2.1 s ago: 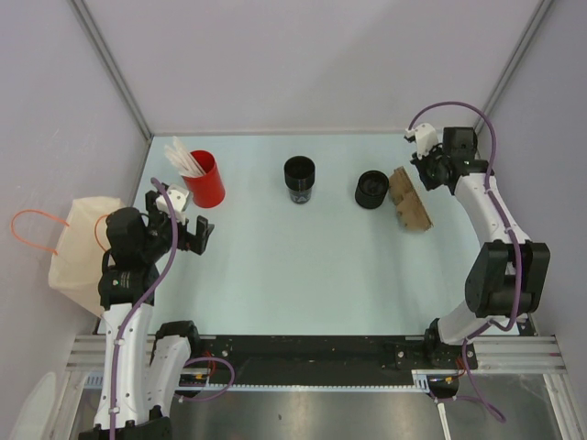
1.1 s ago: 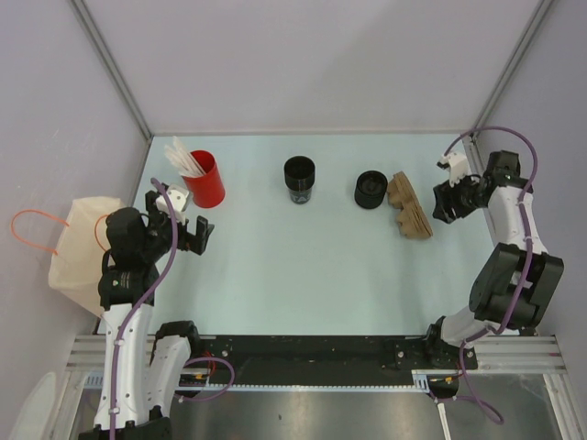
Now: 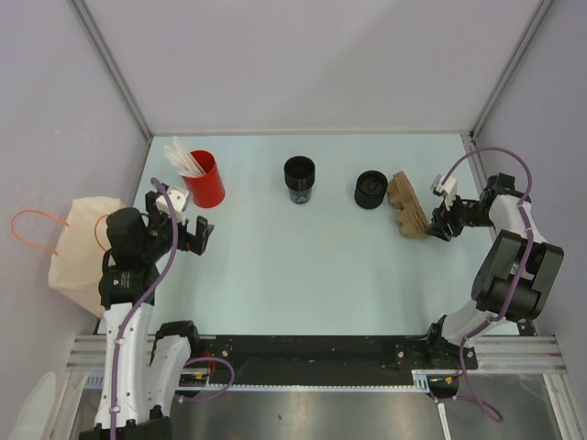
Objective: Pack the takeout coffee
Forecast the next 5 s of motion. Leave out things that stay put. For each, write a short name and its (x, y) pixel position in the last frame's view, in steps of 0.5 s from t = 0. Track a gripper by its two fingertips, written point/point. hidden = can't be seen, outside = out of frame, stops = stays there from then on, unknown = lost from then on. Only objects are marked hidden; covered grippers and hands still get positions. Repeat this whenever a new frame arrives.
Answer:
brown pulp cup carrier: (412, 204) (412, 204) (412, 204) (410, 199) (406, 198) (403, 196) (407, 194) (411, 196) (416, 201) stops
robot's right gripper: (426, 231)/(432, 220) (425, 228)/(428, 224) (427, 225)/(427, 225) (427, 212)/(427, 212) (419, 216)/(419, 216) (416, 217)/(416, 217) (426, 211)/(426, 211) (433, 214)/(433, 214) (446, 223)/(446, 223) stops

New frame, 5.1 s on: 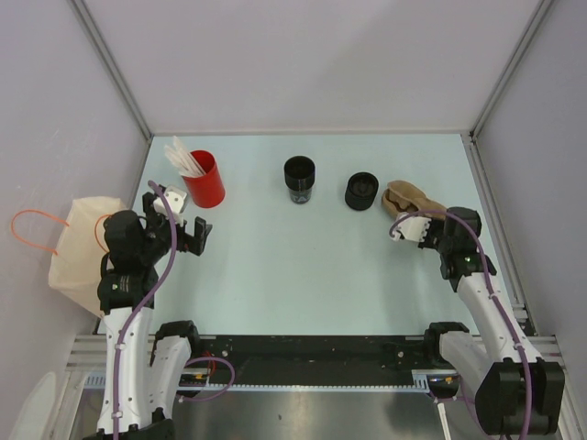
brown pulp cup carrier: (417, 205) (422, 198) (426, 196) (426, 200) (421, 205) (420, 209) (415, 215) (399, 242) stops
robot's right gripper: (444, 222)/(444, 222) (443, 205)/(443, 205) (448, 200)/(448, 200) (451, 203)/(451, 203) (452, 217)/(452, 217) (450, 235)/(450, 235) (443, 255)/(446, 245) (432, 258)/(437, 244) (417, 237)/(429, 217) (408, 218)/(424, 202) (408, 226)/(424, 211)

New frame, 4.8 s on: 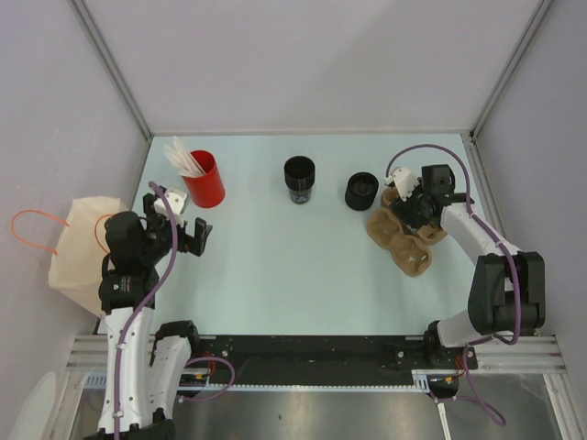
brown pulp cup carrier: (399, 242) (399, 242) (399, 242) (399, 242) (399, 242) (399, 242) (399, 242) (400, 243) (401, 244) (408, 243) (418, 242)
stack of brown pulp carriers: (415, 213) (420, 203) (420, 188) (417, 179) stops
robot's right gripper: (408, 223)/(423, 208) (419, 221)/(435, 207) (427, 194)/(445, 183) (431, 185)/(451, 176) (403, 228)/(413, 201) (400, 257)/(394, 229) (401, 255)/(389, 230) (403, 251)/(390, 229) (406, 248)/(395, 233) (405, 247)/(398, 235) (393, 251)/(391, 237)

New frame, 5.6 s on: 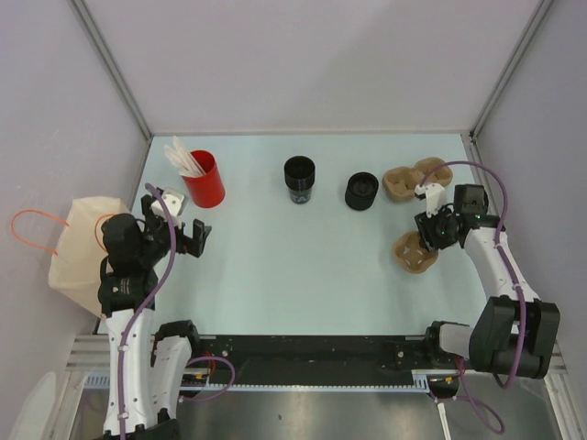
brown pulp cup carrier: (429, 241) (428, 240) (427, 243) (426, 244) (426, 245) (426, 245) (425, 239) (417, 213) (407, 211) (405, 217) (405, 218)
robot's left gripper: (178, 211)/(209, 226) (177, 211)/(209, 226) (177, 211)/(209, 226) (177, 211)/(209, 226) (177, 211)/(209, 226) (177, 211)/(209, 226) (177, 211)/(209, 226) (156, 199)/(193, 216) (91, 201)/(138, 209) (72, 216)/(116, 221) (85, 221)/(99, 223)
robot's right gripper: (421, 243)/(432, 237) (421, 242)/(432, 237) (417, 247)/(435, 240) (414, 250)/(431, 240) (416, 251)/(433, 242) (416, 253)/(430, 246) (418, 250)/(429, 243) (410, 219)/(422, 211) (399, 211)/(410, 202) (395, 218)/(405, 209) (396, 220)/(406, 211)

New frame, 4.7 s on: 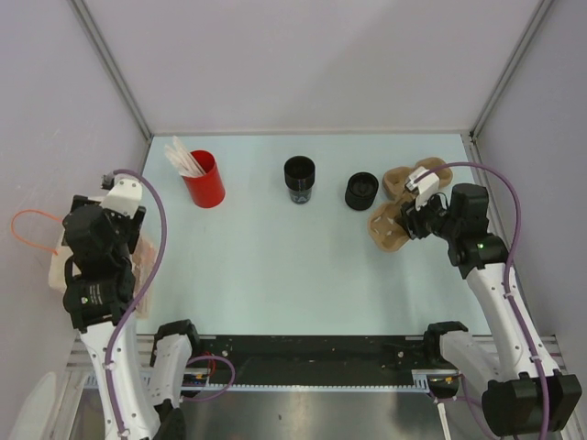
paper bag with orange handles: (97, 257) (112, 257) (148, 256) (190, 259) (219, 265) (228, 245) (259, 230) (279, 234) (286, 234) stops
brown pulp cup carrier: (405, 216) (405, 218) (406, 218) (407, 217) (408, 216) (409, 216) (409, 216) (411, 216) (413, 214) (416, 186) (376, 140)
robot's left gripper: (78, 221)/(115, 225) (99, 219)/(100, 220) (132, 217)/(132, 217) (168, 217)/(168, 217) (181, 215)/(181, 215) (210, 191)/(210, 191) (255, 189)/(255, 189) (301, 193)/(301, 193) (311, 183)/(322, 199) (258, 138)/(288, 172) (201, 157)/(236, 176)
robot's right gripper: (396, 218)/(407, 209) (396, 220)/(407, 211) (398, 219)/(409, 211) (400, 219)/(410, 210) (402, 218)/(412, 210) (402, 218)/(413, 210) (403, 218)/(413, 210) (405, 218)/(416, 211) (408, 218)/(419, 211) (409, 205)/(421, 196) (373, 144)/(384, 131)

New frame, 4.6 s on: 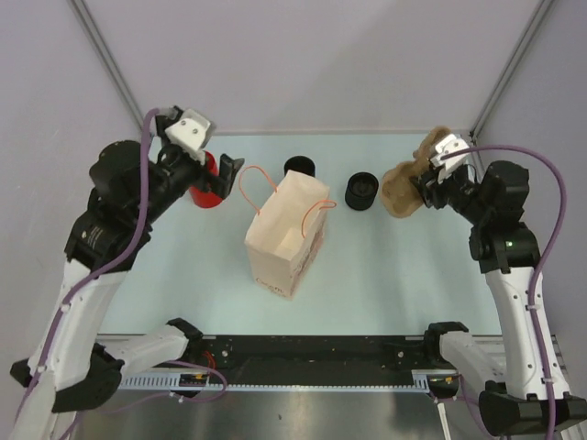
brown pulp cup carrier: (417, 173) (351, 147) (291, 173) (282, 195) (285, 201) (287, 205) (289, 207) (290, 208) (294, 212) (297, 216) (298, 216)
robot's left gripper: (209, 132)/(246, 158) (198, 160)/(232, 178) (187, 165)/(222, 182) (211, 154)/(239, 172) (229, 154)/(253, 175) (236, 157)/(258, 179) (256, 166)/(268, 179) (255, 170)/(258, 173) stops
robot's right gripper: (412, 177)/(425, 167) (344, 139)/(353, 126) (286, 188)/(290, 175) (281, 203)/(287, 193) (284, 205)/(291, 195) (286, 204)/(294, 194) (284, 209)/(290, 198) (287, 211)/(294, 199) (295, 211)/(301, 198) (299, 216)/(305, 204) (300, 220)/(305, 207)

